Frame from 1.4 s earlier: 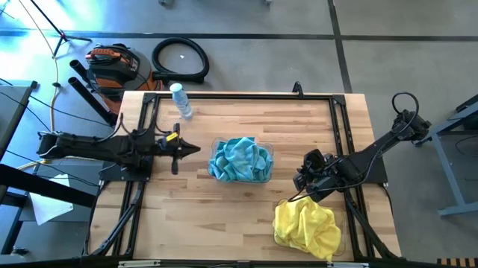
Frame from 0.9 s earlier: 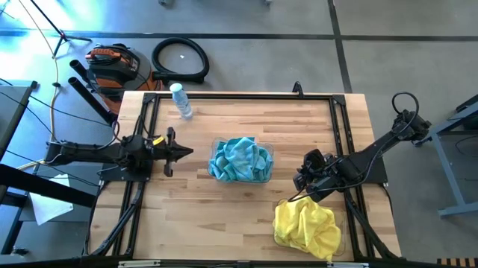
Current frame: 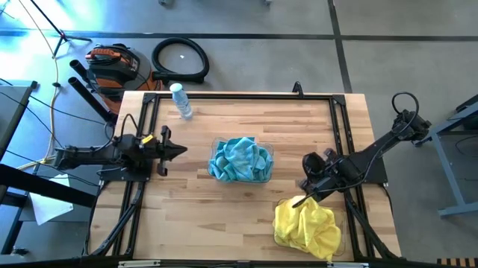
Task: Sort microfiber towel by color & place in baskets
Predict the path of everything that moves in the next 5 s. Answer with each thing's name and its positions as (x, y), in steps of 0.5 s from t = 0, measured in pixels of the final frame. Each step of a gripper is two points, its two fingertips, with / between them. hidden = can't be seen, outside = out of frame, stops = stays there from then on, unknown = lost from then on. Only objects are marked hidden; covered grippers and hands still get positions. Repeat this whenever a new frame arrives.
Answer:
robot's right gripper: (305, 168)/(305, 168) (309, 169)/(309, 169) (309, 168)/(309, 168) (299, 167)/(299, 167) (301, 159)/(301, 159) stops

